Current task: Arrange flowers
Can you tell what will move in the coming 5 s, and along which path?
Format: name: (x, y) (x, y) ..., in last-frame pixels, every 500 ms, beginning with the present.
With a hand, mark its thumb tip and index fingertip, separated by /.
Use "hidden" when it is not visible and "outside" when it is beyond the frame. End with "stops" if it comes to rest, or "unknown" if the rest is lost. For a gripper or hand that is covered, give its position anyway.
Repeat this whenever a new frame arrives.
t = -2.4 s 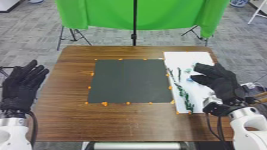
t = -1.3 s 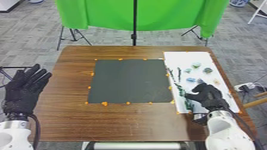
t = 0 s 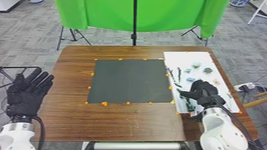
leafy green sprig: (185, 97) (183, 96) (181, 94) (152, 81) (113, 85) (110, 88) stops
left hand: (20, 75)/(39, 68) (17, 76)/(37, 69) (14, 77)/(35, 70) (5, 77)/(27, 70) (8, 74)/(29, 68) (13, 73)/(34, 67) (15, 77)/(36, 70) (17, 78)/(37, 71) (17, 77)/(38, 70) (15, 78)/(35, 70) (13, 80)/(33, 73)
right hand: (179, 92)/(190, 91) (178, 90)/(186, 91) (177, 89)/(183, 91) (150, 76)/(153, 79) (112, 79)/(115, 81) (110, 83)/(113, 83) (116, 86)/(121, 84) (118, 93)/(123, 89) (113, 101)/(117, 96) (108, 104)/(113, 99) (164, 78)/(166, 73)

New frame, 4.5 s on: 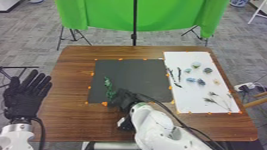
thin branched stem with olive buds: (219, 101) (219, 101) (220, 101) (221, 101) (211, 94) (171, 89) (138, 91) (130, 91) stops
left hand: (15, 78)/(35, 70) (13, 80)/(33, 73) (11, 82)/(32, 74) (13, 82)/(33, 75) (15, 82)/(35, 76) (17, 81)/(37, 75) (20, 79)/(40, 73) (18, 81)/(38, 75) (15, 83)/(35, 76) (16, 83)/(36, 76) (18, 84)/(37, 78)
right hand: (108, 104)/(113, 99) (164, 78)/(166, 73) (209, 87)/(216, 78) (219, 95)/(224, 90) (211, 92)/(215, 90) (172, 87)/(176, 87) (135, 88)/(139, 87) (128, 87)/(133, 83) (139, 94)/(143, 89) (138, 101)/(141, 97) (137, 98)/(140, 94)

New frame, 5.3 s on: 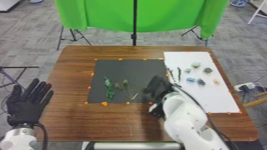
dark green forked sprig: (175, 77) (175, 77) (175, 77) (170, 81) (162, 87) (154, 89) (150, 90) stops
left hand: (17, 86)/(37, 79) (17, 86)/(36, 80) (20, 85)/(39, 79) (24, 84)/(43, 79) (26, 84)/(45, 79) (25, 85)/(44, 80) (25, 86)/(44, 81) (27, 87)/(45, 81) (30, 85)/(46, 79) stops
right hand: (143, 93)/(147, 90) (169, 75)/(173, 72) (172, 78)/(175, 77) (163, 85)/(166, 84) (155, 96)/(158, 94) (150, 98)/(153, 96) (147, 98)/(151, 93) (146, 94)/(152, 87) (159, 82)/(165, 76) (180, 75)/(183, 70) (180, 79)/(181, 76)

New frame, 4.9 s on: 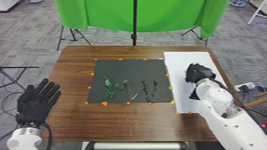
left hand: (30, 85)/(46, 79) (29, 86)/(45, 80) (28, 86)/(45, 81) (28, 85)/(45, 80) (30, 83)/(47, 77) (30, 82)/(47, 77) (29, 84)/(46, 79) (29, 84)/(46, 78) (30, 84)/(46, 79) (28, 86)/(45, 80) (24, 87)/(41, 81)
right hand: (186, 80)/(188, 77) (152, 77)/(153, 73) (118, 73)/(118, 68) (102, 77)/(101, 71) (98, 85)/(95, 78) (100, 89)/(98, 82) (113, 89)/(112, 82) (115, 97)/(115, 89) (111, 102)/(111, 94) (130, 83)/(129, 75) (186, 73)/(190, 65)

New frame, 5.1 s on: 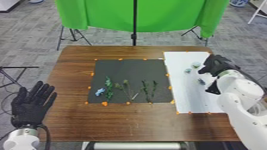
dark blue flower: (201, 82) hidden hidden hidden hidden hidden (107, 78) stops
left hand: (23, 87)/(40, 82) (25, 88)/(42, 82) (27, 86)/(44, 80) (26, 86)/(43, 80) (28, 85)/(46, 80) (31, 84)/(48, 79) (33, 83)/(50, 78) (28, 87)/(45, 82) (27, 89)/(44, 84) (29, 88)/(45, 83) (30, 87)/(47, 81)
right hand: (199, 72)/(204, 64) (197, 87)/(199, 80) (202, 84)/(203, 82) (159, 71)/(159, 67) (136, 71)/(135, 65) (123, 71)/(121, 64) (109, 72)/(106, 63) (164, 73)/(164, 64) (195, 73)/(196, 67) (207, 78)/(210, 73) (210, 84)/(216, 79)

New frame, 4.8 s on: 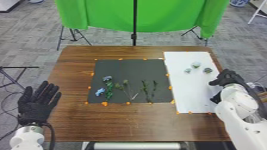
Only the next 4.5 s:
peach flower: hidden hidden (173, 67) (138, 68) (123, 78) (124, 84) stops
left hand: (29, 87)/(46, 82) (32, 86)/(49, 80) (31, 84)/(48, 79) (32, 82)/(50, 77) (31, 81)/(48, 76) (29, 81)/(47, 76) (28, 84)/(46, 78) (27, 86)/(45, 81) (30, 88)/(48, 82) (33, 88)/(49, 83)
right hand: (209, 83)/(217, 78) (212, 85)/(214, 82) (178, 73)/(179, 69) (139, 71)/(137, 66) (124, 80)/(121, 74) (123, 84)/(120, 76) (137, 71)/(136, 61) (191, 68)/(192, 59) (189, 73)/(189, 65) (187, 76)/(188, 71)

